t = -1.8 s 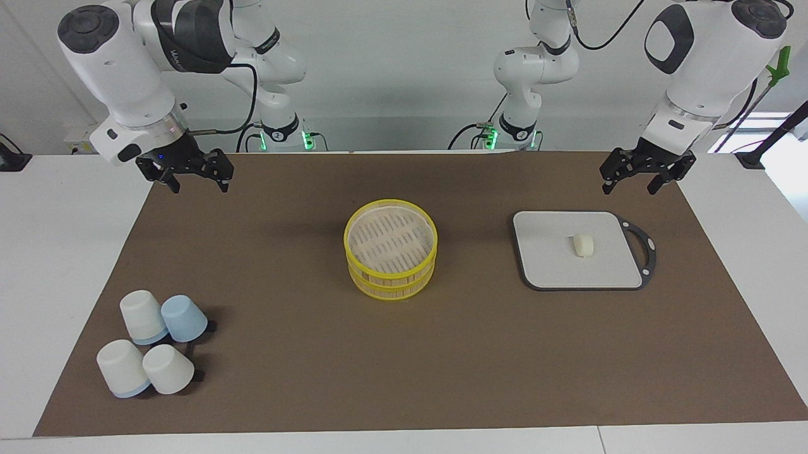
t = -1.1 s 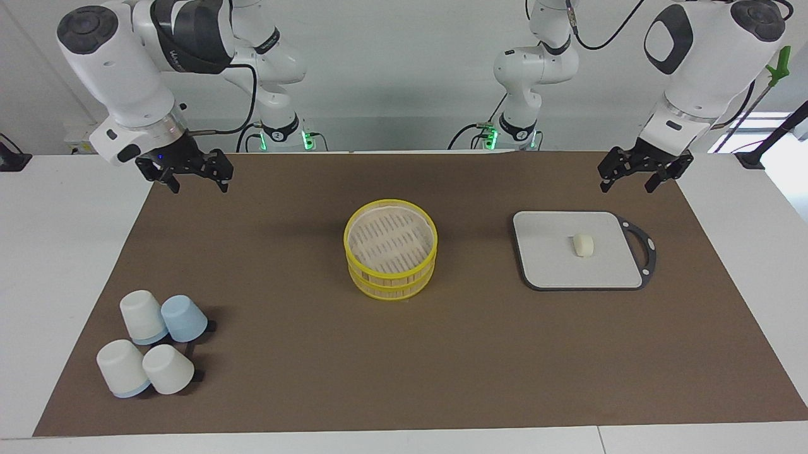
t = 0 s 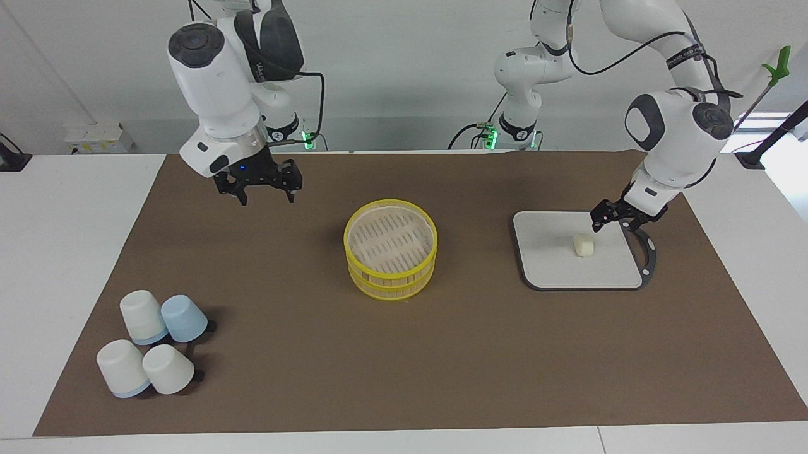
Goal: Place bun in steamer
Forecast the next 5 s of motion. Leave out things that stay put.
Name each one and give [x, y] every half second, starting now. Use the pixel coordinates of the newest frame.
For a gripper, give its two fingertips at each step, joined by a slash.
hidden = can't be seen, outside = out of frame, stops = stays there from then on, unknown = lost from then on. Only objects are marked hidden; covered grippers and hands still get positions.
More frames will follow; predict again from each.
yellow-rimmed steamer lid: [391, 242] [391, 242] [391, 242] [391, 242] [391, 242] [391, 242] [389, 239] [357, 245] [270, 250] [218, 254] [192, 256]
small white bun: [583, 245] [583, 245] [583, 245] [583, 245] [583, 245] [583, 245] [589, 247] [583, 243] [534, 235] [462, 236] [405, 243]
robot's left gripper: [597, 230]/[632, 229] [581, 243]/[613, 240] [570, 244]/[602, 242] [571, 246]/[597, 244] [571, 246]/[597, 244] [574, 246]/[592, 245] [578, 248]/[592, 247] [582, 243]/[597, 241] [529, 235]/[545, 231] [449, 231]/[465, 227] [391, 247]/[406, 243]
robot's right gripper: [247, 203]/[290, 201] [338, 215]/[378, 215] [389, 233]/[427, 236] [418, 229]/[456, 231] [418, 239]/[454, 241] [429, 240]/[445, 241] [433, 239]/[437, 239] [417, 240]/[421, 240] [325, 233]/[330, 232] [251, 243]/[256, 242] [250, 242]/[255, 242]

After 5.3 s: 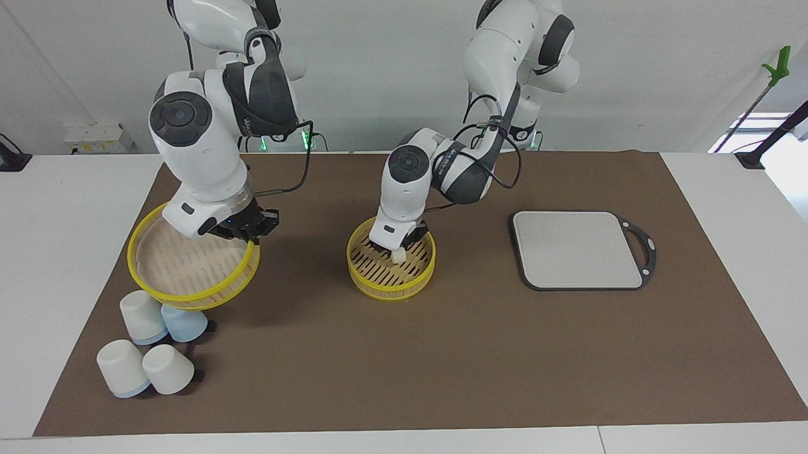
yellow-rimmed steamer lid: [193, 255] [193, 255] [193, 259] [194, 261] [212, 262] [271, 257] [347, 241] [375, 240] [387, 241] stops
robot's left gripper: [388, 254]/[402, 250] [384, 253]/[398, 249] [382, 251]/[397, 247] [381, 252]/[412, 239] [474, 254]/[503, 235] [544, 237]/[576, 222] [586, 219]/[624, 212] [586, 216]/[625, 211] [597, 213]/[634, 206] [597, 204]/[635, 198] [587, 187]/[625, 182]
robot's right gripper: [251, 242]/[255, 241] [251, 242]/[256, 241] [251, 246]/[256, 245] [252, 248]/[256, 247] [257, 250]/[261, 250] [331, 249]/[336, 249] [395, 238]/[399, 238] [420, 245]/[423, 246] [436, 247]/[439, 247] stops

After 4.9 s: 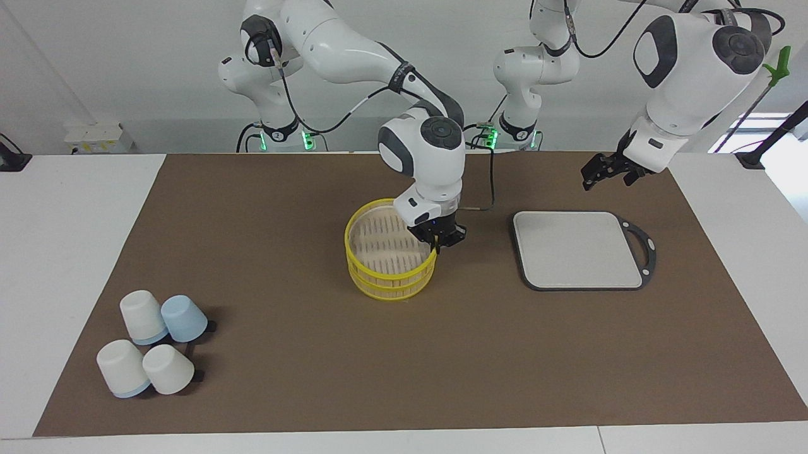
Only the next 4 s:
robot's right gripper: [433, 252]/[437, 253] [434, 252]/[437, 252] [431, 250]/[441, 252] [416, 245]/[453, 250] [339, 236]/[380, 232] [248, 216]/[293, 207] [204, 189]/[249, 185] [191, 193]/[235, 189] [184, 191]/[228, 189]

